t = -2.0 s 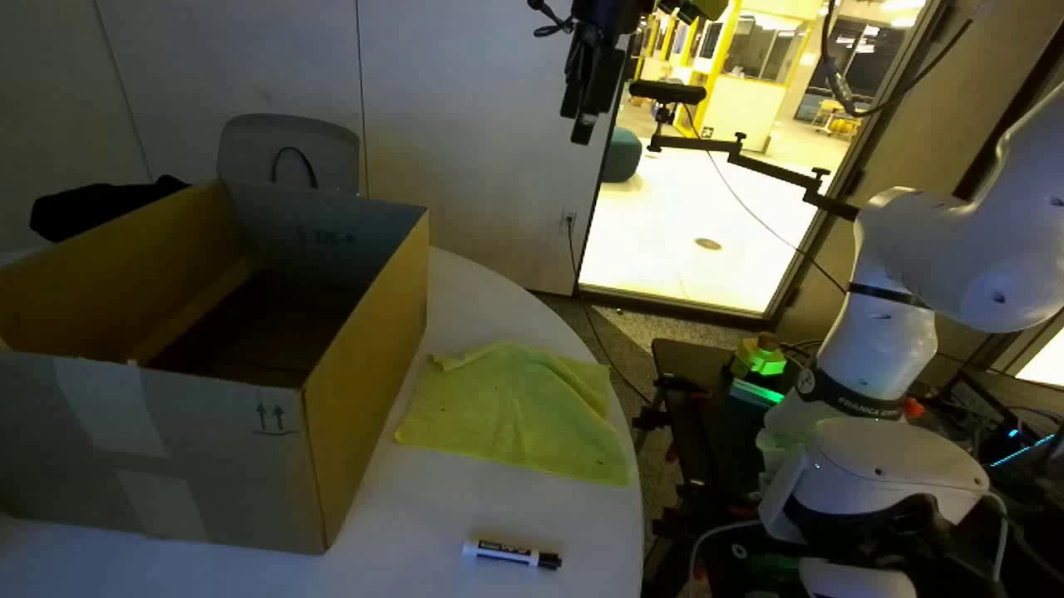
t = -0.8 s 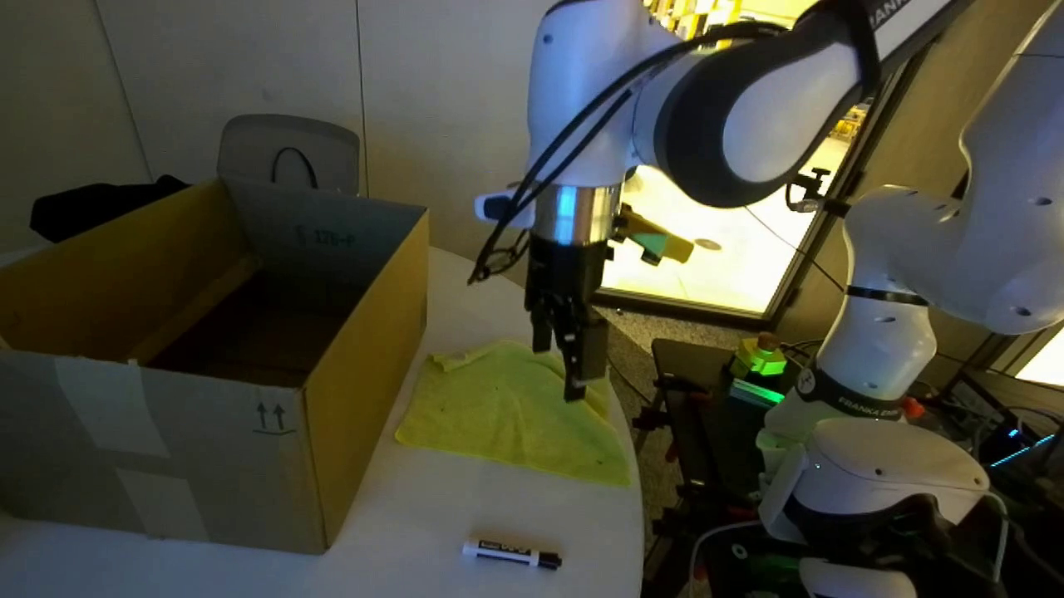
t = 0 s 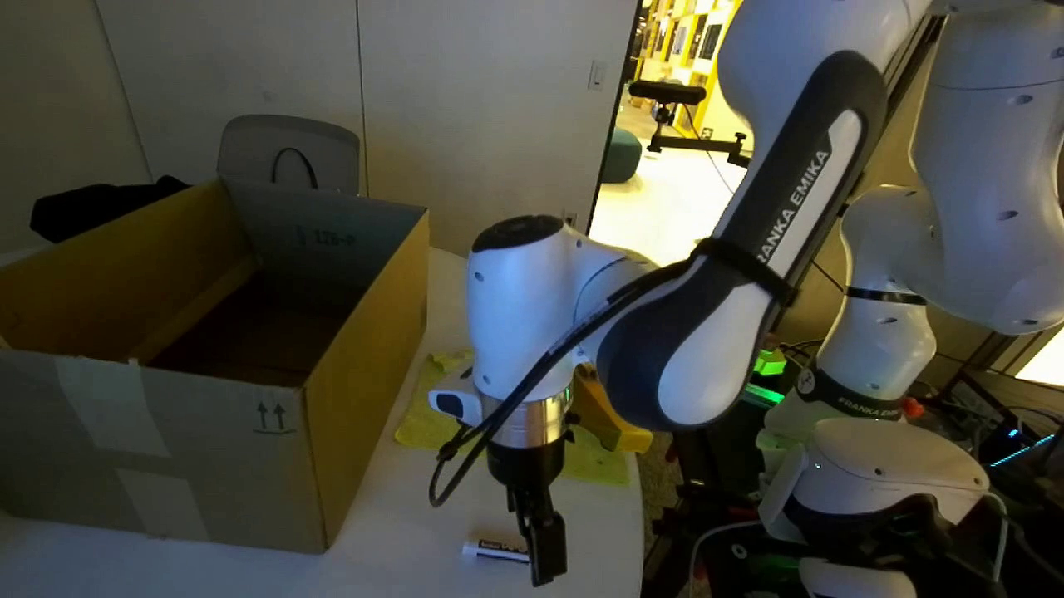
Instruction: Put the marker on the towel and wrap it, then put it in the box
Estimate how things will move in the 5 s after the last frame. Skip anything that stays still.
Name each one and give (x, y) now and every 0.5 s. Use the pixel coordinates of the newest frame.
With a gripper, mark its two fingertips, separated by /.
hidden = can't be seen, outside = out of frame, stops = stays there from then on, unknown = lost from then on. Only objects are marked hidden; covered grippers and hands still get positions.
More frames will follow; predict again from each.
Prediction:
white marker with black cap: (512, 555) (512, 555) (512, 555) (511, 549) (503, 513) (500, 441) (516, 401) (533, 400) stops
gripper: (516, 509)/(541, 575) (512, 527)/(532, 595) (514, 526)/(530, 582) (510, 539)/(515, 558) (506, 520)/(509, 533) (498, 427)/(499, 438) (520, 394)/(518, 402) (539, 396)/(536, 404) (545, 386)/(534, 414) (543, 387)/(531, 427) (546, 413)/(546, 455)

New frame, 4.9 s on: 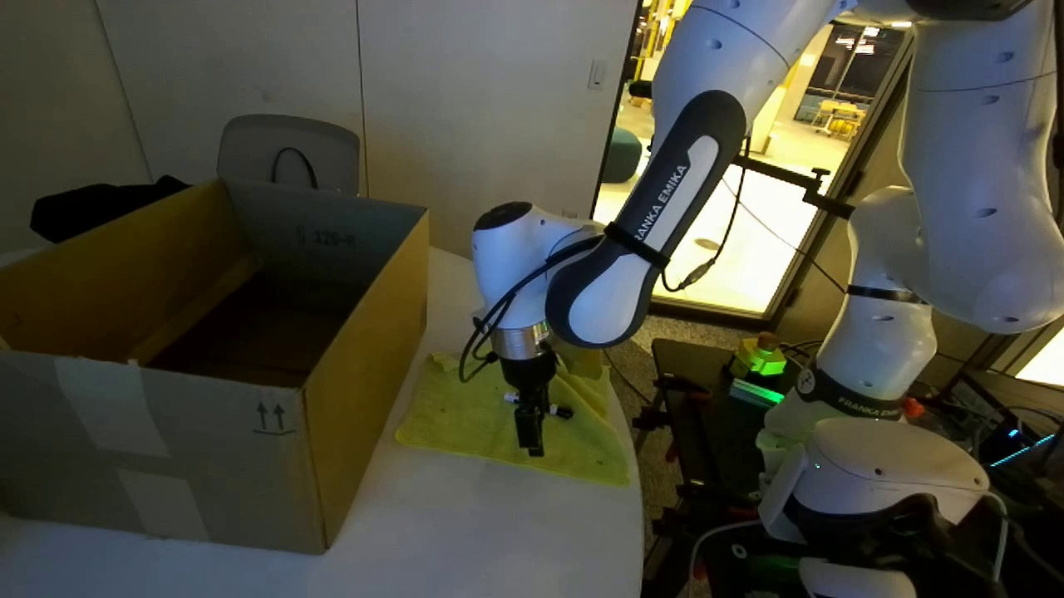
gripper: (542, 409)/(537, 451) (566, 419)/(584, 456) (593, 430)/(632, 461) (596, 447)/(640, 476) (603, 455)/(630, 477) (608, 460)/(611, 463) (587, 426)/(590, 430) (578, 399)/(580, 403) (578, 396)/(579, 399) (572, 396)/(571, 409) (548, 363)/(539, 395)

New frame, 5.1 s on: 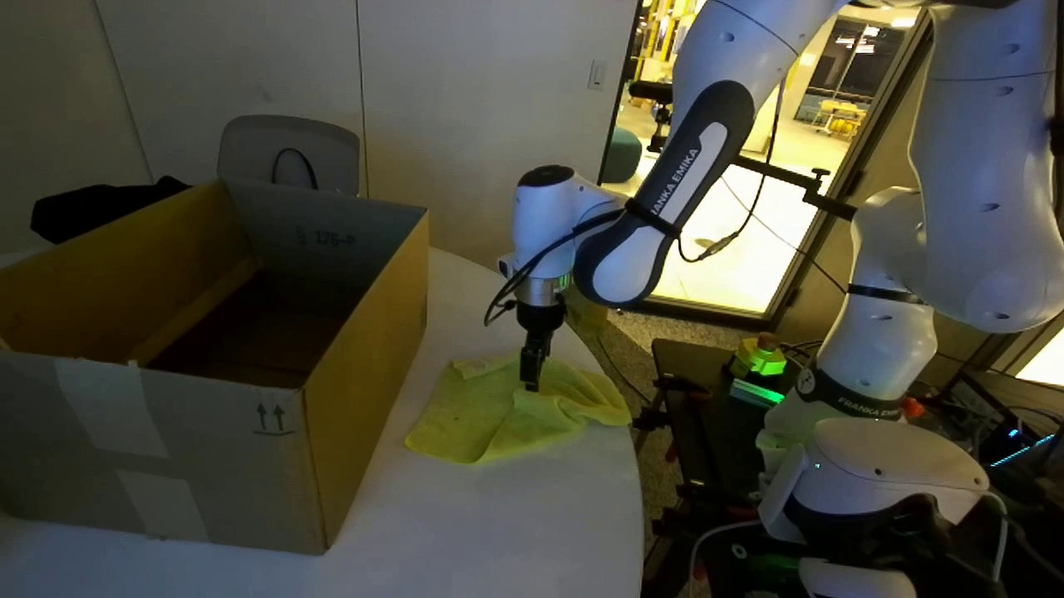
yellow towel: (512, 407) (512, 407) (512, 407) (512, 407) (510, 401) (509, 397) (510, 397) (515, 402) (528, 421) stops
gripper: (542, 353)/(532, 387) (500, 315)/(492, 347) (486, 328)/(485, 359) (486, 345)/(488, 375) (484, 352)/(485, 371) (488, 364)/(488, 366) (496, 363)/(496, 366) (512, 367)/(512, 369) (540, 414)/(541, 416) (533, 419)/(547, 443) (483, 420)/(505, 469)

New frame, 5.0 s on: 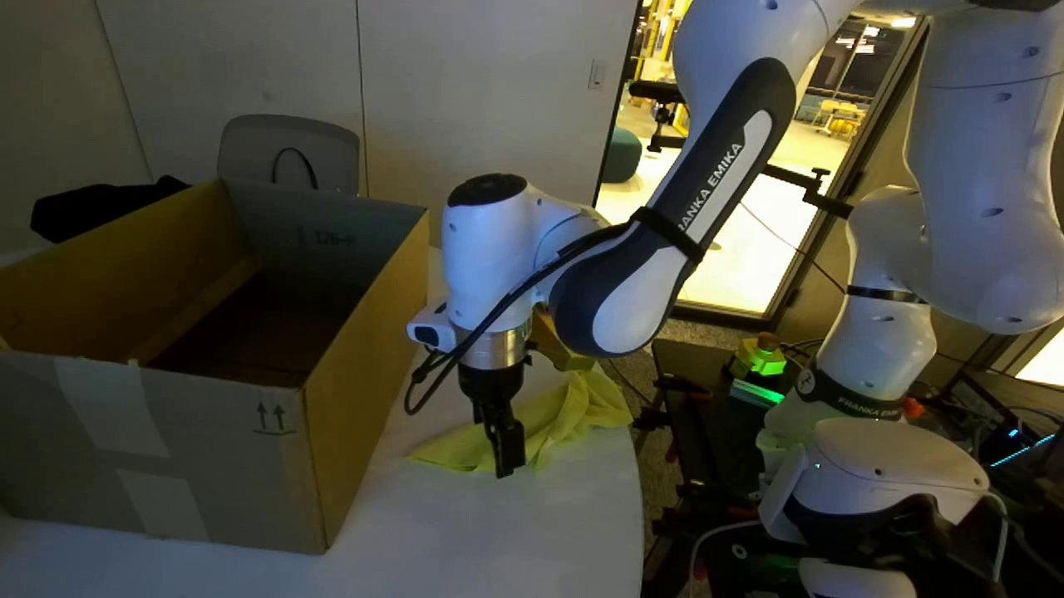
yellow towel: (530, 427) (530, 427) (530, 427) (530, 427) (530, 427) (531, 426) (540, 421) (554, 413) (567, 409) (573, 411) (574, 417)
gripper: (483, 420)/(505, 469) (446, 458)/(468, 512) (441, 452)/(458, 504) (442, 443)/(455, 492) (442, 445)/(450, 487) (443, 456)/(445, 470) (454, 446)/(454, 451) (490, 396)/(490, 400) (532, 372)/(532, 376) (558, 386)/(558, 390) (571, 387)/(567, 411)

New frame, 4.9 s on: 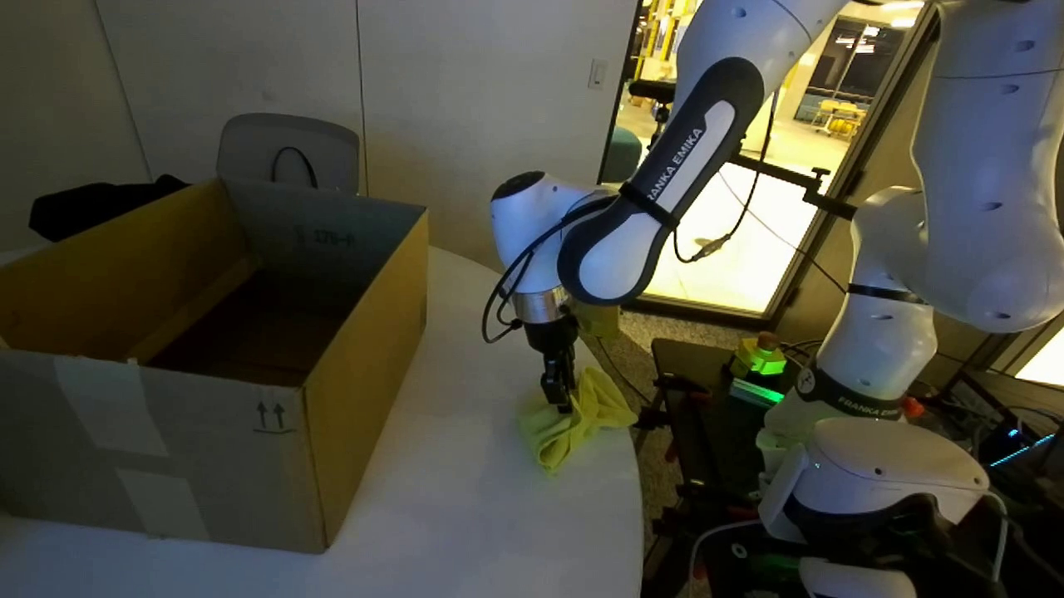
yellow towel: (574, 417) (574, 417) (574, 417) (574, 417) (574, 417) (572, 417) (571, 417) (564, 406) (547, 379) (520, 296) (442, 204)
gripper: (569, 388)/(566, 410) (591, 371)/(585, 408) (615, 378)/(608, 415) (603, 399)/(597, 439) (578, 386)/(577, 426) (557, 384)/(560, 423) (550, 396)/(559, 433) (547, 400)/(551, 418) (536, 382)/(536, 382) (510, 300)/(510, 300) (437, 204)/(437, 204)

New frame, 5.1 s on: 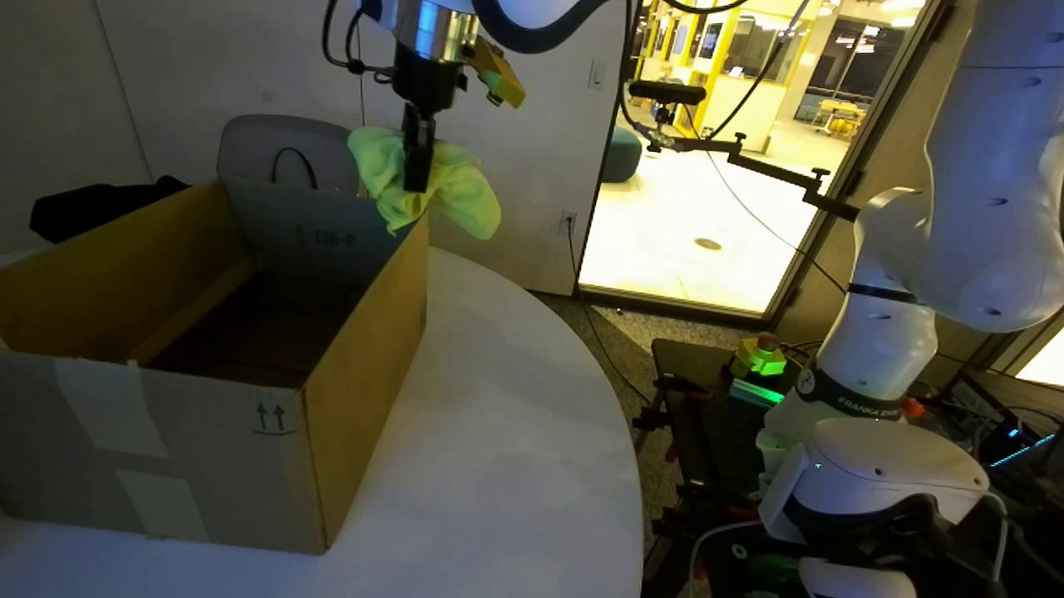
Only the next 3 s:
yellow towel: (421, 179) (331, 207) (284, 292) (276, 345) (287, 375) (296, 382) (296, 382)
gripper: (407, 186)/(407, 186) (316, 212)/(316, 212) (283, 296)/(283, 296) (276, 300)/(272, 322) (271, 240)/(261, 282) (311, 178)/(302, 208) (383, 183)/(377, 202)

